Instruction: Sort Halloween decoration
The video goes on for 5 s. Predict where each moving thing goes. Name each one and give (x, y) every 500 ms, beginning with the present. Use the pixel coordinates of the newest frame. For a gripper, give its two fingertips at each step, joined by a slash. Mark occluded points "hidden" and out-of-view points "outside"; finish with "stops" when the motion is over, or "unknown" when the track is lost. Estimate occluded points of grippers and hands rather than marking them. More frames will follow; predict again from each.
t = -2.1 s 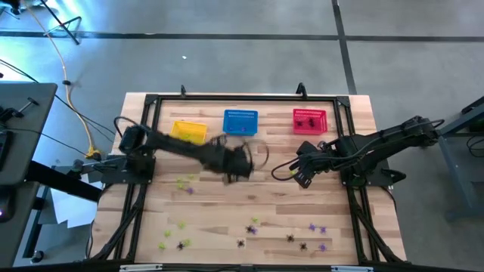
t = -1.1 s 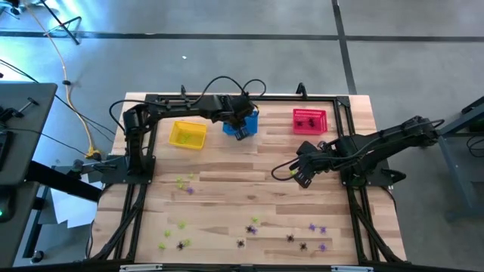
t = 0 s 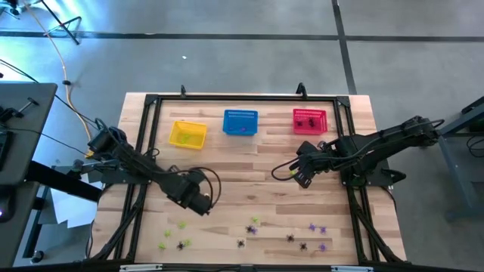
robot's left gripper: (188, 182)/(191, 186) (186, 173)/(192, 179) (187, 171)/(193, 177) (192, 176)/(192, 176) (191, 160)/(191, 161) (194, 132)/(194, 132) (195, 136)/(195, 136) (193, 134)/(197, 139) (187, 147)/(193, 152) (175, 185)/(181, 190) (182, 189)/(187, 195)

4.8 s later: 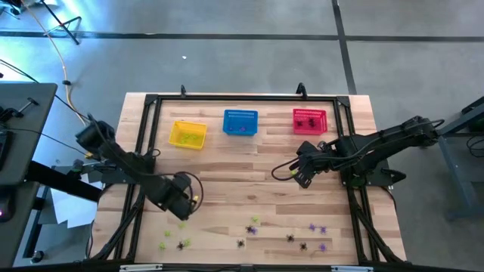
robot's left gripper: (177, 191)/(183, 196) (186, 187)/(191, 194) (189, 185)/(193, 191) (190, 190)/(191, 191) (190, 192)/(190, 192) (203, 176)/(203, 176) (223, 137)/(223, 137) (235, 119)/(235, 119) (238, 121)/(239, 122) (238, 120)/(241, 123) (242, 156)/(244, 160)

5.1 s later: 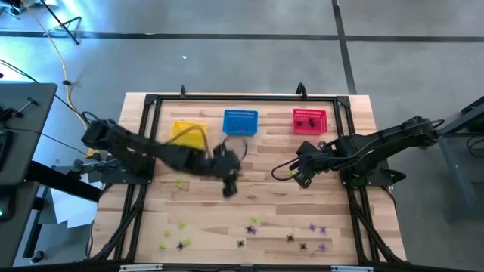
robot's left gripper: (243, 168)/(244, 173) (226, 209)/(228, 213) (195, 236)/(198, 239) (187, 238)/(192, 242) (184, 237)/(190, 242) (190, 233)/(191, 233) (195, 234)/(195, 234) (195, 234)/(195, 234) (205, 219)/(205, 219) (236, 186)/(236, 186) (243, 164)/(243, 164)

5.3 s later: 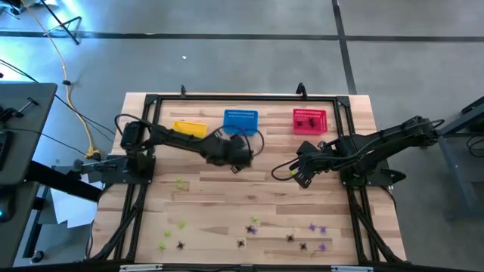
robot's left gripper: (230, 147)/(230, 147) (205, 132)/(205, 132) (192, 133)/(194, 134) (193, 144)/(196, 146) (186, 187)/(189, 189) (180, 220)/(183, 222) (181, 224)/(184, 226) (179, 220)/(182, 222) (176, 216)/(180, 219) (178, 216)/(179, 216) (181, 207)/(181, 207)

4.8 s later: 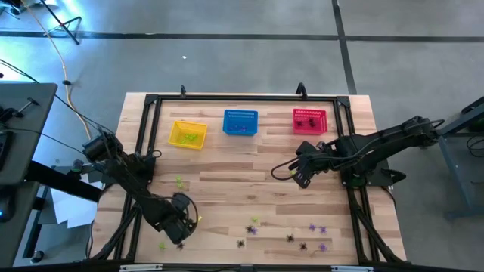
robot's left gripper: (181, 216)/(181, 216) (182, 179)/(182, 179) (192, 138)/(192, 138) (192, 138)/(194, 139) (193, 136)/(197, 139) (177, 175)/(181, 177) (168, 217)/(172, 219) (165, 231)/(169, 233) (165, 229)/(169, 231) (167, 230)/(167, 230) (169, 218)/(169, 218)

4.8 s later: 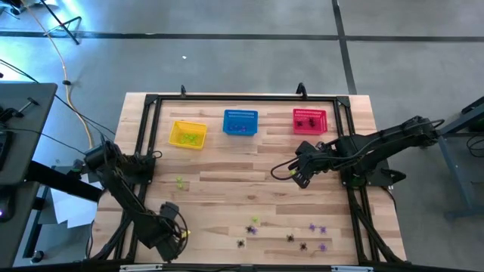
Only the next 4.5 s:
robot's left gripper: (167, 225)/(167, 225) (174, 198)/(174, 198) (194, 156)/(194, 156) (197, 137)/(197, 137) (199, 133)/(202, 136) (225, 155)/(227, 159) (243, 199)/(244, 204) (238, 225)/(238, 232) (241, 232)/(241, 240) (243, 234)/(243, 242)

